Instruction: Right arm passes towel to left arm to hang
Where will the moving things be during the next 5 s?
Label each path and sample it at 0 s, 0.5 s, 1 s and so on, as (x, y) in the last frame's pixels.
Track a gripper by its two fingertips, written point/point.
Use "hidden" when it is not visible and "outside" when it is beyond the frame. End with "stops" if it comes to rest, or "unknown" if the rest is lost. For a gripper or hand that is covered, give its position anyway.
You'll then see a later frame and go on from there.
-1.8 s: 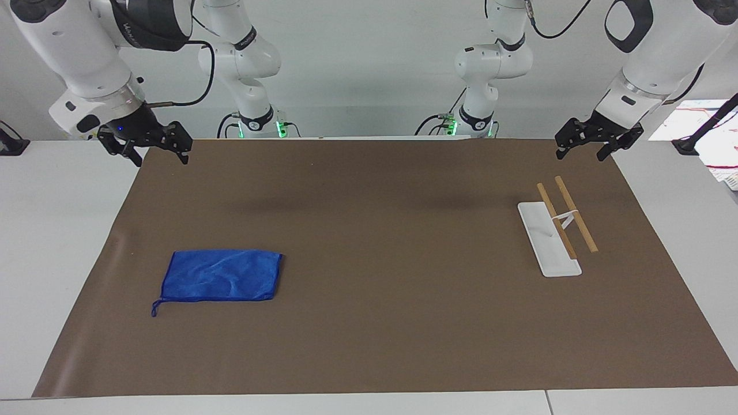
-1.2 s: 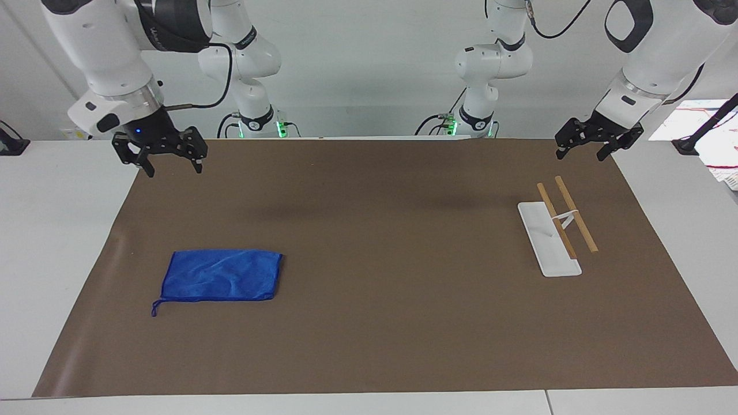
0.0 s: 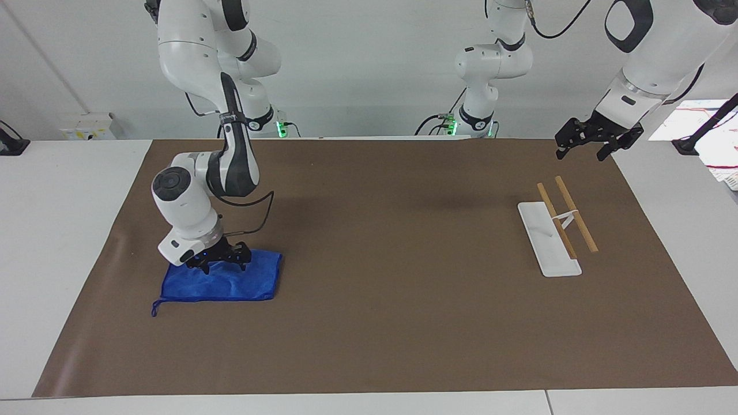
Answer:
blue towel: (221, 276) (221, 277) (221, 279) (225, 274) (275, 249) (329, 222) (421, 196) (457, 190) stops
robot's left gripper: (561, 156)/(599, 157) (561, 156)/(599, 157) (561, 156)/(599, 157) (561, 156)/(599, 157) (561, 156)/(599, 157) (560, 155)/(598, 156) (537, 162)/(569, 161) (492, 187)/(511, 182) (467, 199)/(481, 192) (465, 205)/(468, 202) (473, 206)/(473, 206)
robot's right gripper: (210, 271)/(243, 268) (213, 274)/(245, 271) (222, 274)/(234, 273) (222, 266)/(225, 266) (244, 246)/(247, 246) (324, 212)/(327, 213) (420, 182)/(422, 183) (449, 175)/(451, 177) stops

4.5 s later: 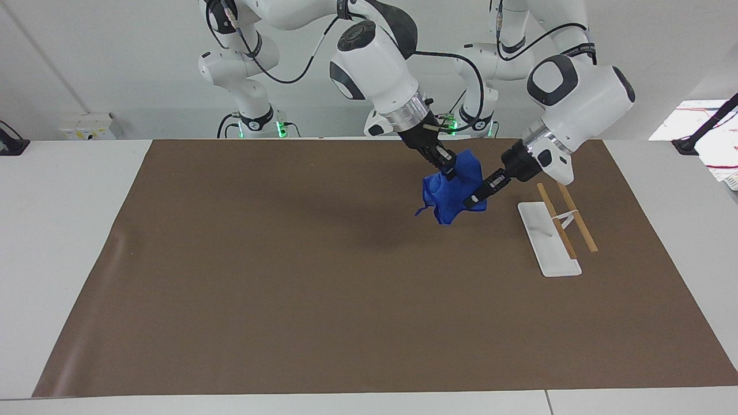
blue towel: (454, 190) (455, 192) (498, 225) (544, 232) (569, 230) (579, 229) (580, 232) (572, 239) stops
robot's left gripper: (466, 205)/(469, 203) (473, 206)/(473, 206) (505, 214)/(505, 214) (562, 222)/(562, 222) (606, 219)/(605, 219) (634, 214)/(633, 214) (637, 212)/(636, 212) (644, 216)/(629, 204) (638, 206)/(636, 191) (558, 203)/(585, 195) (559, 167)/(594, 165)
robot's right gripper: (449, 176)/(450, 177) (446, 176)/(451, 179) (369, 192)/(400, 200) (239, 214)/(278, 217) (173, 181)/(216, 181) (158, 183)/(201, 181) (142, 172)/(184, 171) (137, 167)/(178, 167) (139, 166)/(180, 165) (137, 159)/(178, 159) (137, 159)/(178, 158)

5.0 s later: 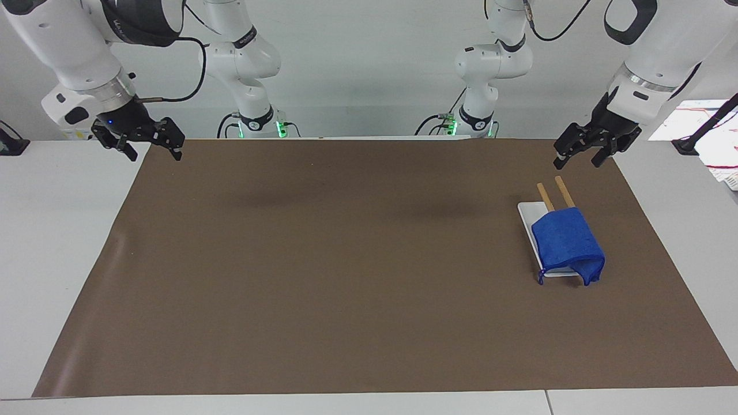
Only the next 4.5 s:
robot's left gripper: (559, 167)/(594, 164) (551, 157)/(587, 157) (552, 150)/(588, 151) (556, 150)/(593, 150) (556, 150)/(594, 149) (562, 137)/(601, 136) (562, 136)/(601, 136) (566, 136)/(605, 135) (569, 155)/(607, 154) (565, 171)/(603, 170)

